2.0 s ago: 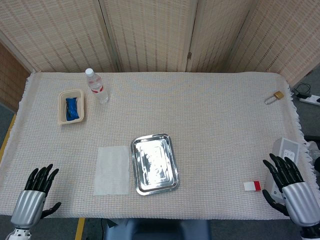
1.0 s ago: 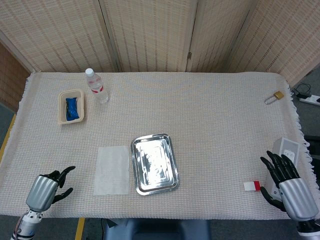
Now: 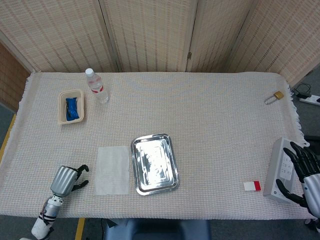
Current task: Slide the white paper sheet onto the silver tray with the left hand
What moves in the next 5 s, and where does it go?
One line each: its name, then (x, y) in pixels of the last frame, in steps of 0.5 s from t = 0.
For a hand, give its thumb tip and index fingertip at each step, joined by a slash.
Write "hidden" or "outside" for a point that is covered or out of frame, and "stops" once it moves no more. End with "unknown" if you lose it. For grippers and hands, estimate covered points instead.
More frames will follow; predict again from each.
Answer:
white paper sheet: (113, 170) (113, 170) (116, 171) (117, 171) (115, 171) (116, 164) (137, 168) (146, 160) (147, 159) (153, 165) (154, 170)
left robot hand: (87, 181)/(88, 170) (94, 177)/(95, 169) (100, 180)/(103, 171) (102, 183)/(106, 176) (99, 181)/(103, 175) (100, 174)/(103, 169) (126, 173)/(129, 170) (134, 163)/(138, 159) (135, 166)/(138, 163) (140, 171)/(143, 168) (139, 176)/(149, 160)
right robot hand: (278, 181)/(284, 149) (293, 177)/(304, 148) (298, 176)/(311, 148) (295, 176)/(309, 147) (290, 179)/(302, 147) (291, 182)/(305, 151) (299, 184)/(313, 155) (306, 185)/(319, 157) (306, 187)/(319, 160) (305, 190)/(319, 162) (304, 190)/(318, 161)

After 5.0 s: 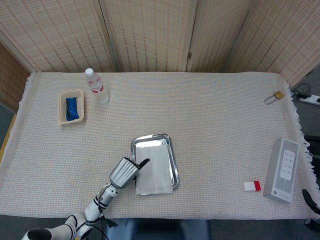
white paper sheet: (154, 170) (151, 169) (148, 169) (145, 170) (146, 169) (146, 169) (146, 169) (146, 169) (148, 168) (150, 165) (153, 164)
left robot hand: (139, 176)/(149, 160) (138, 173)/(150, 155) (137, 173)/(149, 152) (138, 173)/(150, 152) (132, 173)/(142, 151) (131, 184)/(137, 175) (132, 187)/(138, 181) (134, 188)/(139, 182) (138, 190)/(143, 184) (142, 186)/(146, 180) (145, 186)/(151, 180)
right robot hand: (304, 190)/(318, 161) (302, 190)/(318, 161) (299, 191)/(314, 161) (299, 193)/(314, 162) (295, 194)/(310, 161) (292, 194)/(306, 161) (290, 194)/(303, 161) (290, 194)/(304, 162) (292, 194)/(306, 162) (294, 193)/(309, 161) (295, 193)/(311, 160)

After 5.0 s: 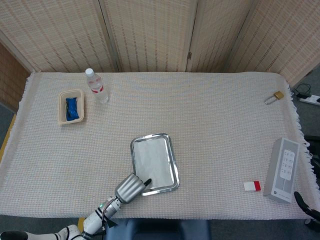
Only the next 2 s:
left robot hand: (145, 186)/(151, 180) (147, 185)/(155, 176) (131, 183)/(143, 167) (61, 193)/(60, 163) (28, 202)/(11, 169)
right robot hand: (295, 193)/(311, 160) (294, 194)/(309, 161) (290, 193)/(302, 160) (276, 188)/(283, 157) (269, 188)/(274, 157)

